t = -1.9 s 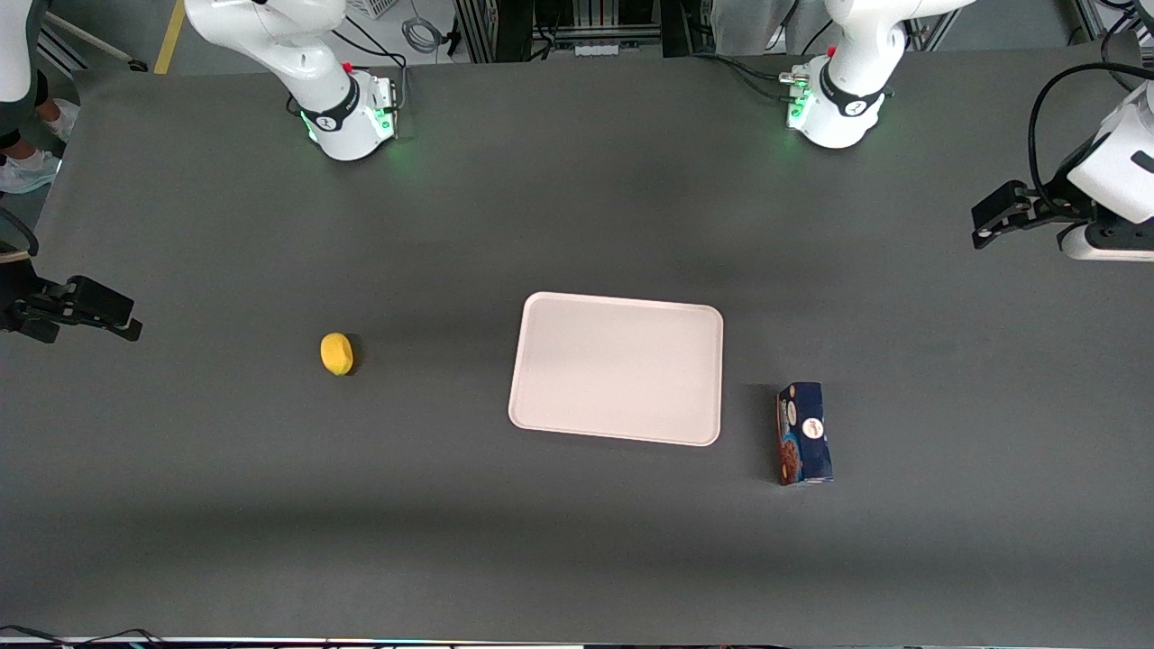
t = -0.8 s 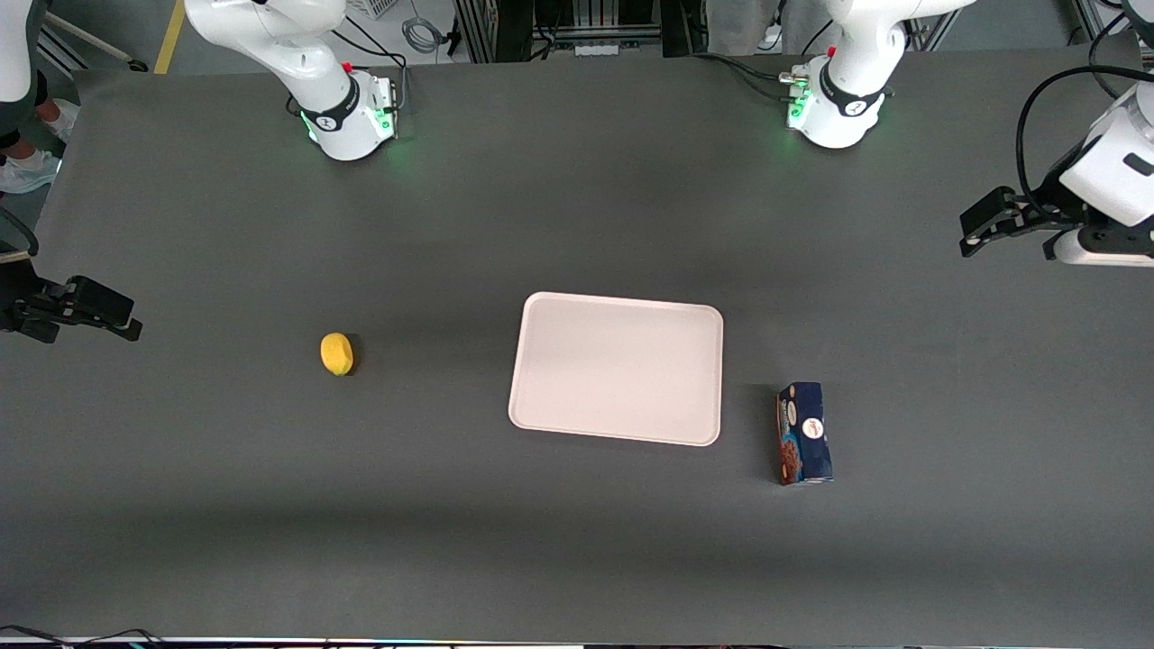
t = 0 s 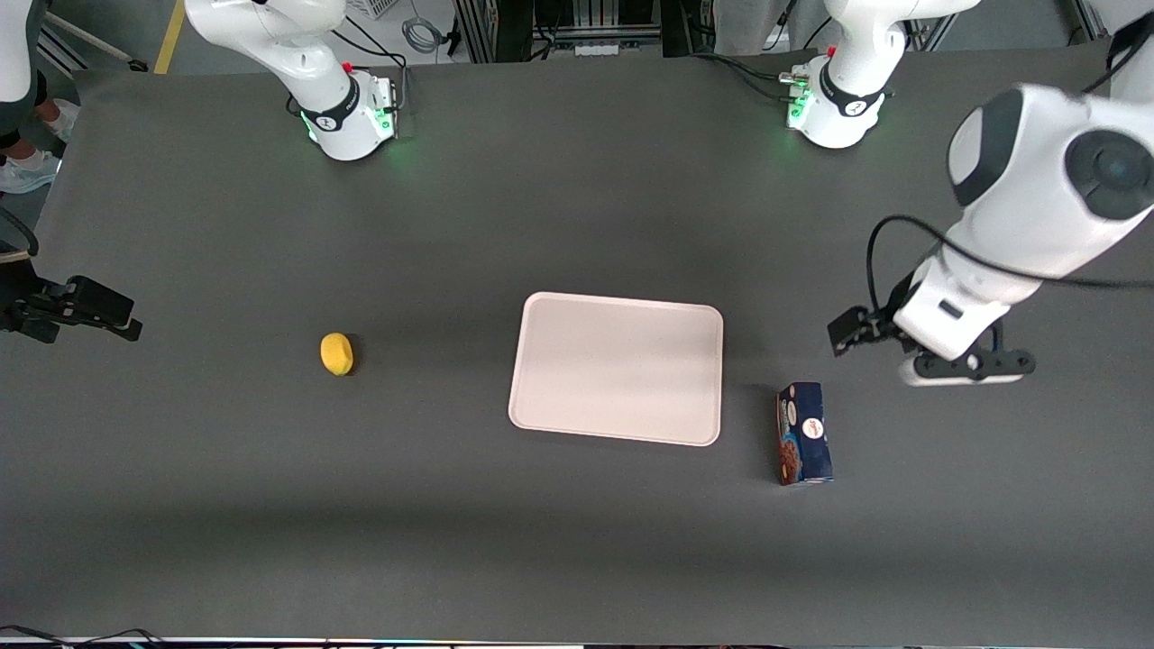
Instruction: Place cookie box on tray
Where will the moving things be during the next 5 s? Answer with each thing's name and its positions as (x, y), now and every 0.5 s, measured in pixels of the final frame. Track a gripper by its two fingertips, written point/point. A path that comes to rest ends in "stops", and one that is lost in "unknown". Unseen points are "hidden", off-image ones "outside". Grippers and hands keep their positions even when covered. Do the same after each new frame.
blue cookie box: (804, 433) (804, 433) (804, 433) (804, 433) (804, 433) (804, 433) (803, 434) (814, 439) (856, 425) (832, 394) (760, 370)
right gripper: (837, 344)/(911, 348) (802, 397)/(869, 400) (789, 415)/(851, 417) (780, 428)/(837, 428) (776, 432)/(831, 429) (777, 433)/(829, 429) (784, 433)/(821, 429) (798, 437)/(832, 433) (838, 425)/(877, 421) (814, 393)/(855, 391) (742, 368)/(782, 367)

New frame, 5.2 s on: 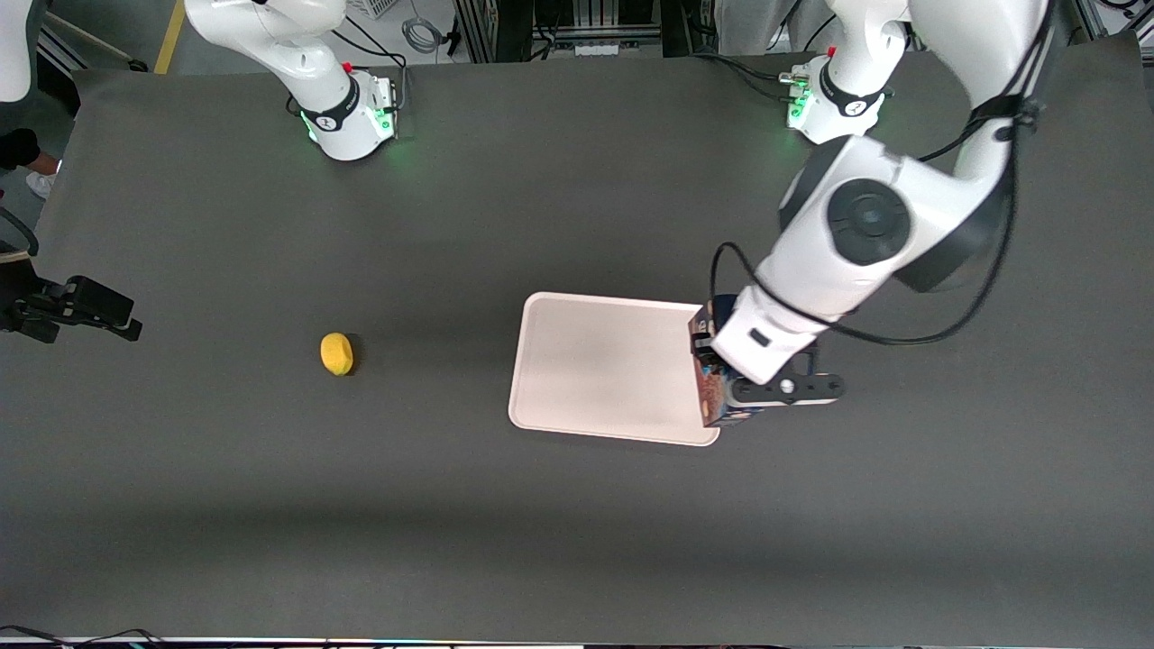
blue cookie box: (723, 362) (691, 377) stops
right gripper: (705, 361)/(745, 361) (674, 375)/(709, 377) (673, 380)/(703, 382) (673, 380)/(703, 382) (656, 379)/(714, 382) (655, 379)/(716, 382) (676, 382)/(739, 384) (788, 375)/(860, 377) (936, 335)/(1017, 337) (1017, 272)/(1105, 272) (1014, 231)/(1103, 231)

